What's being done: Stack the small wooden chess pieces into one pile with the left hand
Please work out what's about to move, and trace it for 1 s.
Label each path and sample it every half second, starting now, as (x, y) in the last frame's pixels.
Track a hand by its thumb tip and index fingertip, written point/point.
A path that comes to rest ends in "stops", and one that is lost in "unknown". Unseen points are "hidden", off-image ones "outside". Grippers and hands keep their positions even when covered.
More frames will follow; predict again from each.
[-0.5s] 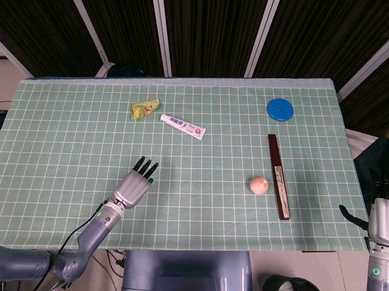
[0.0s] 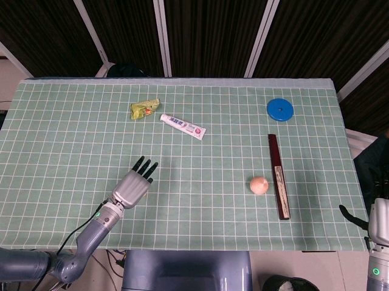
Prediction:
left robot hand: (145, 186)/(152, 181) (127, 187)/(140, 162) (67, 190)/(69, 156)
right robot hand: (340, 206)/(371, 170) (339, 206)/(368, 169) (325, 213)/(343, 173)

